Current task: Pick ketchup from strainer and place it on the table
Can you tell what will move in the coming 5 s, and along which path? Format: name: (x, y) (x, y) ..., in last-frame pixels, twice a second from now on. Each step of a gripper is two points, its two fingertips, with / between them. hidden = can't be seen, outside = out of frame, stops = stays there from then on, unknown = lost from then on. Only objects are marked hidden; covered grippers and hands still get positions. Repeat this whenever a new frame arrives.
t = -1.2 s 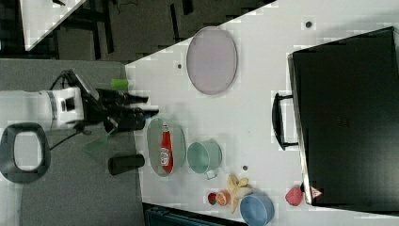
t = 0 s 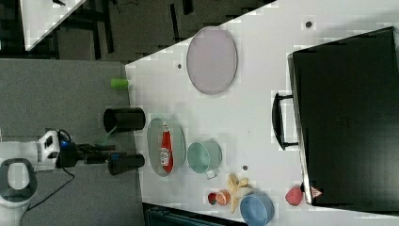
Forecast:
red ketchup bottle: (166, 150) (166, 150) (166, 150) (166, 150) (165, 149) (163, 148) (150, 148) (122, 144) (125, 122) (163, 91) (193, 84)
black robot gripper: (115, 148)/(126, 155) (131, 152)/(141, 157) (147, 155)/(157, 159) (162, 159)/(172, 161) (162, 158)/(172, 160) (161, 156)/(171, 158) (148, 158)/(159, 160) (118, 156)/(130, 158) (121, 135)/(134, 137) (159, 107)/(172, 109) (189, 101)/(201, 104)

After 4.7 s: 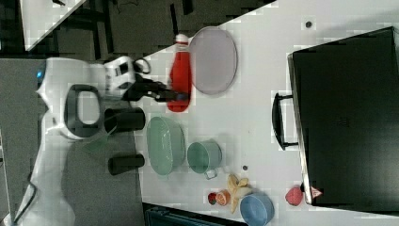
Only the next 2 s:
red ketchup bottle: (180, 77) (204, 90) (222, 101) (233, 108) (242, 114)
black robot gripper: (175, 95)/(188, 97) (199, 106)/(212, 109) (217, 115)/(229, 119) (227, 121)/(239, 125) (236, 125)/(247, 130)

